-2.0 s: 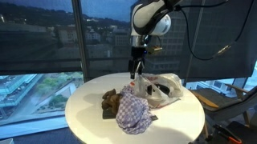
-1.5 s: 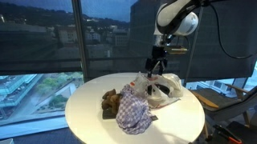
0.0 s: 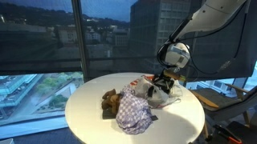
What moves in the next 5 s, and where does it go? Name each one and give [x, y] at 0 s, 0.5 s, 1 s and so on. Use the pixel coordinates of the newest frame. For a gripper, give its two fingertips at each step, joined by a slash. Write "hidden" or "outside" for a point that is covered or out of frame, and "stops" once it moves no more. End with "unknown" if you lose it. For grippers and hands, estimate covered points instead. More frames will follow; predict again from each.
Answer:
dark sunglasses: hidden hidden hidden hidden hidden hidden hidden [164, 88] [163, 83] [151, 79] [135, 89]
gripper: [164, 91]/[154, 88] [166, 93]/[155, 90] [167, 92]/[155, 90] [166, 96]/[154, 94] [165, 96]/[156, 96] [161, 95]/[158, 95] [164, 90]/[160, 90] [165, 88]/[161, 88] [166, 81]/[162, 81] [153, 76]/[150, 77] [134, 90]/[131, 92]

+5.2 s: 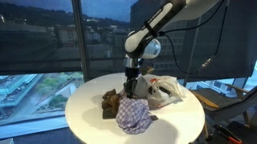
dark sunglasses: [130, 96] [127, 95] [125, 92] stops
gripper: [131, 97]/[129, 98] [132, 89]/[127, 93] [144, 77]/[137, 79] [160, 81]/[150, 81] [165, 86]/[154, 82] [169, 84]/[158, 78] [170, 85]/[159, 78] [168, 92]/[158, 85] [170, 100]/[160, 92] [172, 102]/[162, 94] [172, 102]/[164, 96]

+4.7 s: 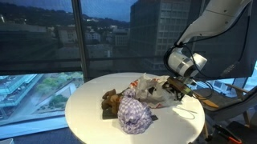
black bowl: [159, 92] [159, 92] [159, 92] [157, 88] [157, 88] [162, 91] [166, 93] [167, 91] [165, 85] [161, 76] [158, 67]
gripper: [173, 102]/[163, 94] [170, 101]/[165, 96] [168, 98]/[167, 97] [168, 95]/[168, 94] [163, 89]/[162, 89] [168, 99]/[167, 99] [176, 101]/[175, 100] [180, 99]/[179, 98] [176, 97]/[175, 96] [172, 86]/[171, 86] [168, 72]/[167, 71]

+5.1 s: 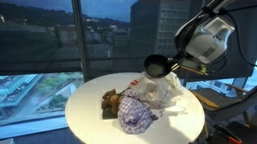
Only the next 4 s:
black bowl: [157, 66] [149, 68] [146, 84] [148, 91] [149, 97] [147, 102] [168, 124] [168, 124] [169, 126]
gripper: [167, 70]/[167, 70] [157, 71]/[157, 71] [153, 83]/[153, 83] [160, 89]/[159, 89] [157, 95]/[156, 95] [156, 95]/[155, 95] [158, 93]/[153, 94] [160, 90]/[149, 92] [165, 89]/[154, 90]

